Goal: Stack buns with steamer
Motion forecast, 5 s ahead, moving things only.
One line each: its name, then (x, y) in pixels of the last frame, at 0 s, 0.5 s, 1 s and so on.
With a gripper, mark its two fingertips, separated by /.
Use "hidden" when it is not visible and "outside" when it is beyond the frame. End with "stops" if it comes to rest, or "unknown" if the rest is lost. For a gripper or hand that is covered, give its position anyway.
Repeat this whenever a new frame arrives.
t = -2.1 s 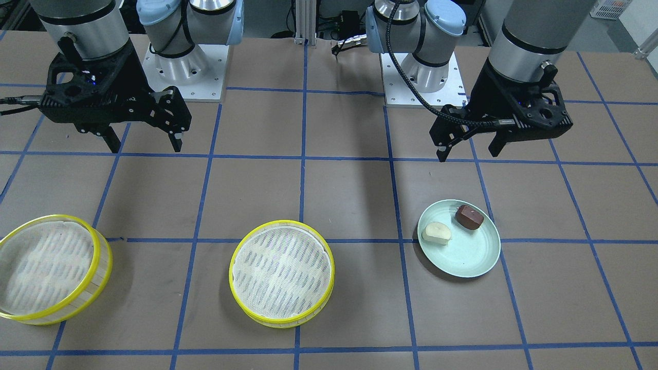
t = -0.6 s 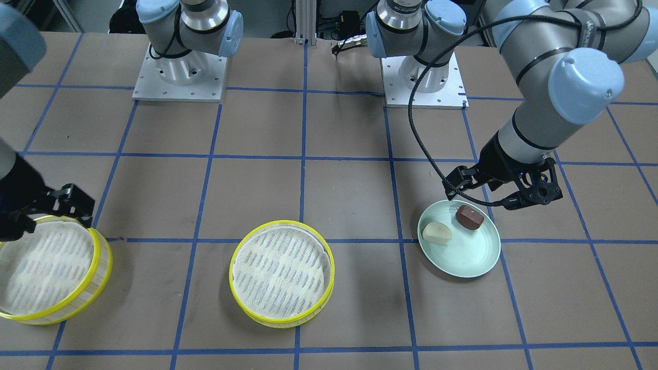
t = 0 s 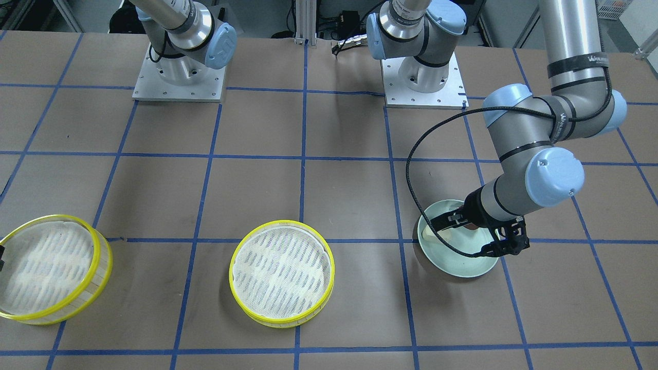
white bun: (437, 233) (437, 233) (405, 239) (367, 246) (330, 253) (318, 254) (315, 253) stops
yellow steamer tray: (49, 269) (49, 269) (49, 269) (49, 269) (49, 268) (67, 268) (91, 267) (114, 266) (156, 265) (207, 263) (250, 264)
robot's left gripper: (470, 216)/(437, 226) (454, 226)/(431, 233) (450, 234)/(443, 236) (419, 251)/(415, 253) (336, 255)/(334, 257) (312, 251)/(302, 258) (320, 245)/(294, 264) (346, 246)/(314, 263) (447, 240)/(412, 253) (474, 220)/(439, 226) (487, 216)/(452, 219)
robot's right gripper: (1, 268)/outside (4, 270)/outside (8, 273)/outside (4, 277)/(0, 277) outside outside (17, 270)/(13, 270) (35, 272)/(31, 272) (108, 273)/(104, 274) (138, 265)/(134, 266) (204, 258)/(200, 258)

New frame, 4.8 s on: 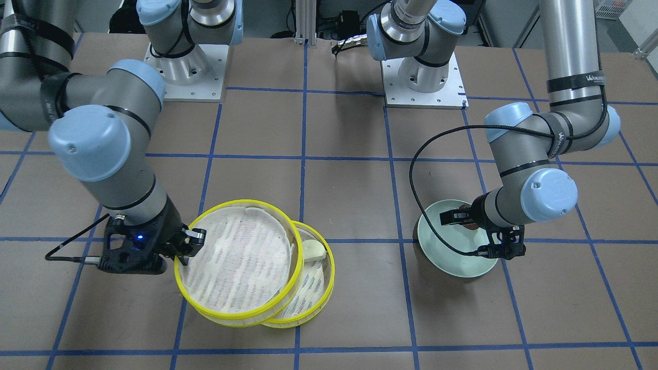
brown bun: (469, 217) (469, 217) (472, 222) (476, 227) (475, 232) (464, 235) (453, 237) (435, 233) (403, 237) (371, 245) (341, 262)
yellow steamer tray: (240, 262) (268, 268) (275, 269) (280, 270) (283, 270) (282, 267) stops
robot's left gripper: (481, 217)/(446, 220) (491, 216)/(456, 217) (487, 218)/(454, 220) (476, 223)/(466, 224) (488, 238)/(482, 239) (475, 245)/(471, 247) (464, 242)/(461, 243) (461, 234)/(457, 235) (432, 240)/(428, 241) (374, 246)/(370, 248) (322, 256)/(318, 258)
robot's right gripper: (185, 260)/(181, 260) (219, 262)/(215, 262) (228, 266)/(224, 266) (223, 265)/(219, 264) (233, 261)/(229, 260) (232, 258)/(228, 257) (233, 255)/(229, 254) (237, 254)/(226, 252) (242, 258)/(200, 253) (209, 243)/(157, 240) (170, 204)/(109, 204)

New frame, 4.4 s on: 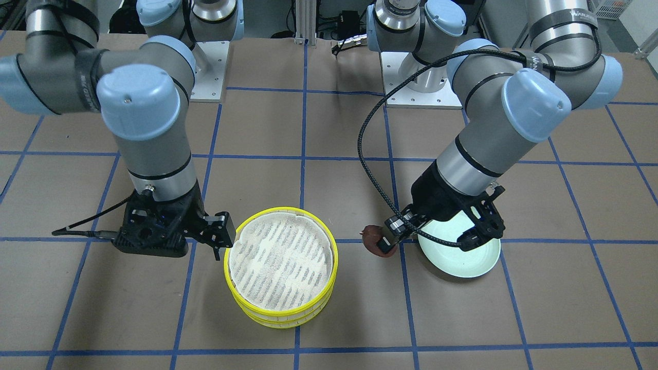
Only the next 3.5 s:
brown bun: (377, 240) (348, 258) (318, 276) (293, 291) stops
robot's left gripper: (389, 246)/(386, 248) (327, 254)/(324, 255) (321, 255)/(305, 262) (368, 242)/(330, 251) (478, 199)/(431, 206) (504, 161)/(457, 167) stops
robot's right gripper: (218, 253)/(167, 249) (176, 210)/(117, 209) (168, 197)/(106, 198) (169, 197)/(108, 198) (169, 197)/(108, 198) (169, 197)/(108, 198) (169, 195)/(108, 196) (169, 173)/(108, 173)

